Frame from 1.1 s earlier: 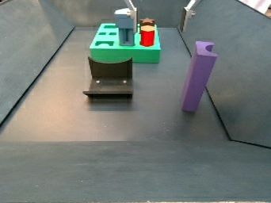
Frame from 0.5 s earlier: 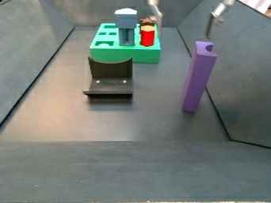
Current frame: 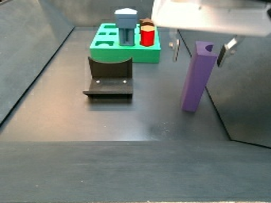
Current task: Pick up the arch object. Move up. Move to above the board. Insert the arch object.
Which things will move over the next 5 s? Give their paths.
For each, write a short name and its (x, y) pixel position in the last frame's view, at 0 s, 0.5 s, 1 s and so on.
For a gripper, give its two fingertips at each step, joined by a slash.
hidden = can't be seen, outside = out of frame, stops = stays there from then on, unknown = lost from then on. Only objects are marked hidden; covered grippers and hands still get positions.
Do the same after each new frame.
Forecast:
purple arch block: (199, 76) (199, 77) (198, 77) (198, 77) (200, 61) (197, 37) (193, 16) (184, 0) (166, 3) hidden hidden
gripper: (177, 59)/(215, 64) (185, 67)/(202, 69) (187, 68)/(204, 70) (185, 68)/(203, 70) (190, 51)/(208, 53) (181, 23)/(202, 26) outside outside outside outside outside

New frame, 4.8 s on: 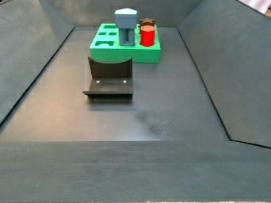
purple arch block: hidden hidden hidden hidden (125, 0) (113, 1) (103, 3) (101, 5) (98, 8) (98, 12) (98, 16)
gripper: outside outside outside outside outside outside outside outside outside (100, 0)/(98, 3) (101, 7)/(98, 10)

